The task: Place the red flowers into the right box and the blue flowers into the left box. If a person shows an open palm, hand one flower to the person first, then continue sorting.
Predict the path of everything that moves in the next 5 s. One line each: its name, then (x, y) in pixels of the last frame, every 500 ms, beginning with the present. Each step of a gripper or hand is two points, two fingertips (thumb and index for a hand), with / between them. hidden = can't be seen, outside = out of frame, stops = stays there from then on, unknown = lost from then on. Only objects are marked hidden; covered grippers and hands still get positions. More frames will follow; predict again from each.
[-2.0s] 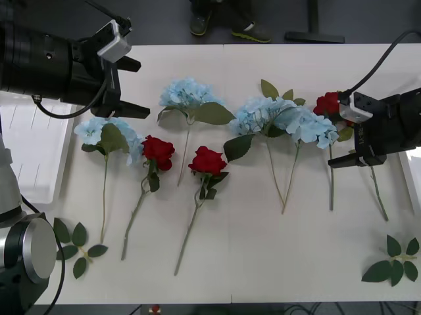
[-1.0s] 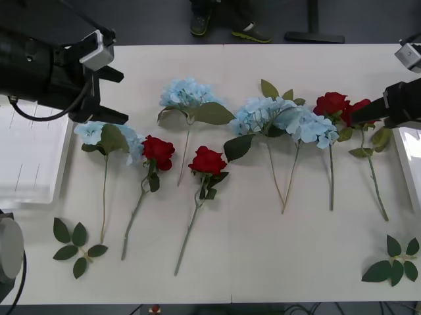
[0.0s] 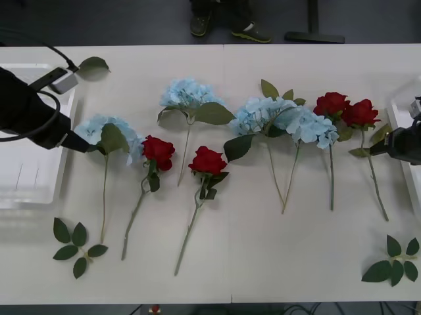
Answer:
red rose: (366, 151) (366, 151) (365, 151) (362, 151) (368, 138) (377, 91) (366, 22) (330, 4) (308, 3) (301, 3) hidden
left gripper: (94, 148)/(76, 122) (95, 162)/(80, 143) (112, 172)/(96, 158) (125, 170)/(104, 160) (121, 175)/(101, 165) stops
right gripper: (370, 152)/(385, 136) (355, 160)/(371, 144) (345, 163)/(364, 150) (351, 164)/(368, 156) (366, 146)/(371, 144) (379, 122)/(384, 119) outside outside outside outside outside
human hand: outside outside outside outside (174, 37)/(203, 61) (159, 94)/(200, 132) (174, 97)/(207, 133) (279, 30)/(289, 28) outside outside outside

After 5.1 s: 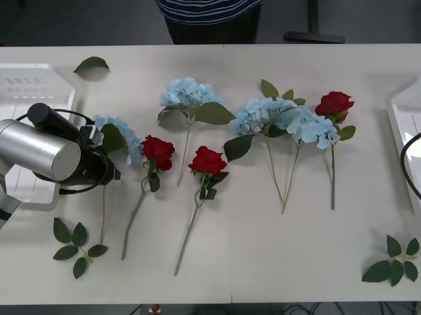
red rose: (333, 141) (333, 141) (333, 141) (333, 141) (333, 141) (333, 141) (333, 141) (333, 141) (332, 141) (344, 134) (383, 83)
blue hydrangea: (108, 164) (108, 164) (108, 164) (109, 163) (104, 163) (91, 155) (50, 126) (44, 125) stops
left gripper: (120, 175)/(100, 167) (120, 175)/(100, 167) (121, 176)/(101, 167) (123, 177)/(102, 168) (109, 174)/(96, 169) (88, 165)/(83, 163) (51, 136)/(46, 134) (45, 135)/(40, 133) stops
right gripper: outside outside outside (350, 78)/(363, 67) (329, 125)/(344, 112) (310, 161)/(328, 148) (305, 159)/(327, 149) (305, 158)/(327, 150) (317, 157)/(331, 152) (340, 145)/(345, 143) (380, 89)/(385, 86)
human hand: outside outside outside outside outside outside (136, 62)/(185, 108) (137, 88)/(184, 131) (139, 91)/(187, 134) (137, 90)/(185, 133) (137, 84)/(187, 127)

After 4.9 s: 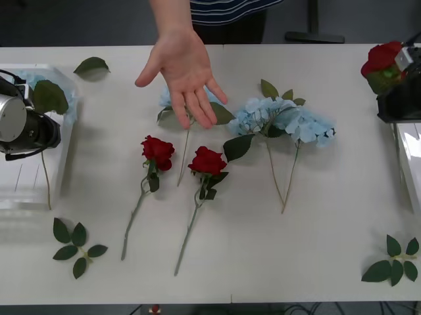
red rose: (389, 102) (359, 10) (336, 7) (313, 5) (291, 2) hidden hidden hidden hidden hidden hidden
blue hydrangea: (44, 125) (44, 125) (44, 125) (44, 125) (44, 125) (44, 125) (41, 124) (18, 117) (4, 125) (12, 127) (22, 126)
left gripper: (45, 135)/(40, 133) (45, 135)/(40, 133) (45, 135)/(40, 133) (45, 135)/(40, 133) (45, 135)/(40, 133) (45, 135)/(40, 133) (42, 134)/(38, 132) (17, 127)/(13, 125) outside (8, 142)/(2, 139) (24, 142)/(4, 133)
right gripper: (386, 110)/(391, 107) (357, 3)/(362, 1) outside outside outside outside outside outside (319, 123)/(333, 113) (301, 162)/(318, 144) (287, 170)/(305, 153)

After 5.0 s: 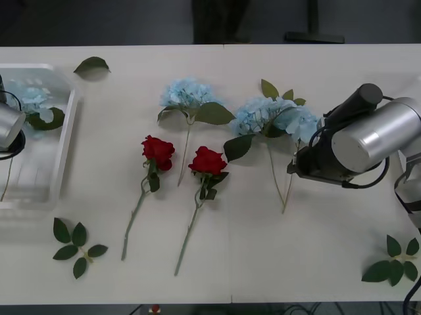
blue hydrangea: (300, 146) (300, 146) (301, 147) (303, 148) (314, 128) (367, 26) (331, 4) hidden hidden hidden hidden
left gripper: (24, 142)/(4, 133) (55, 152)/(36, 132) (62, 153)/(43, 132) (69, 153)/(50, 133) (75, 154)/(56, 133) stops
right gripper: (287, 170)/(305, 153) (285, 172)/(303, 159) (292, 170)/(305, 160) (298, 168)/(307, 162) (313, 147)/(318, 145) (359, 54)/(364, 51) outside outside outside outside outside
human hand: outside (149, 31)/(195, 81) (146, 58)/(193, 104) (143, 85)/(191, 127) (141, 106)/(190, 145) (142, 103)/(191, 142) (155, 89)/(210, 128) (253, 23)/(267, 66) (276, 3)/(268, 13) outside outside

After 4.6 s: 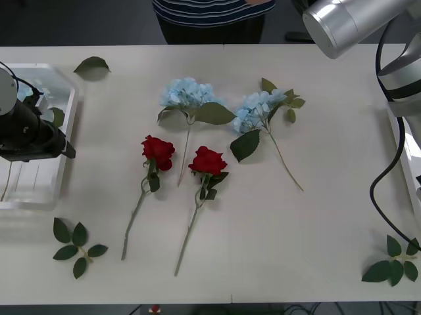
red rose: (148, 188) (148, 188) (148, 188) (148, 188) (148, 188) (148, 188) (148, 188) (146, 187) (145, 185) (151, 170) (161, 137)
blue hydrangea: (264, 133) (264, 133) (264, 133) (264, 133) (264, 133) (264, 133) (264, 133) (264, 133) (261, 134) (265, 133) (287, 126)
left gripper: (75, 156)/(56, 135) (77, 156)/(59, 135) (93, 157)/(74, 136) (124, 159)/(105, 139) (139, 173)/(120, 154) (156, 189)/(135, 174) (158, 191)/(135, 178) (156, 190)/(138, 181) (152, 185)/(143, 179) (154, 171)/(151, 167) (165, 144)/(162, 139)
right gripper: outside outside outside (288, 32)/(299, 23) (296, 128)/(311, 114) (265, 165)/(282, 149) (260, 159)/(280, 146) (258, 156)/(277, 146) (262, 154)/(274, 148) (272, 147)/(277, 144) (291, 135)/(296, 130)

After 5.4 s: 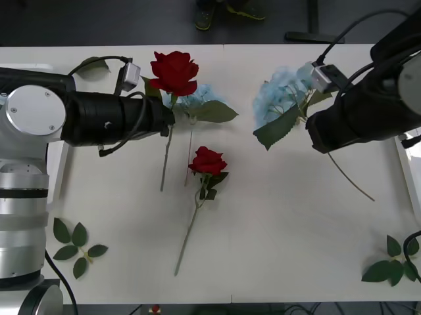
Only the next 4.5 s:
red rose: (170, 110) (148, 113) (122, 127) (141, 117) (169, 99) (196, 77) (211, 74) (215, 71) (219, 72) (224, 75)
blue hydrangea: (305, 121) (320, 97) (323, 108) (324, 119) (302, 140) (293, 149) stops
left gripper: (174, 122)/(171, 116) (152, 124)/(149, 118) (124, 136)/(122, 129) (146, 125)/(144, 118) (176, 109)/(174, 102) (203, 91)/(201, 85) (218, 91)/(217, 85) (222, 89)/(221, 82) (227, 90)/(226, 83) (231, 93)/(230, 86)
right gripper: (307, 125)/(310, 119) (333, 117)/(336, 110) (335, 128)/(339, 121) (333, 137)/(337, 128) (307, 154)/(312, 149) (293, 163)/(308, 156) (304, 148)/(317, 135) (291, 156)/(297, 148) (233, 161)/(239, 156) (208, 143)/(220, 139)

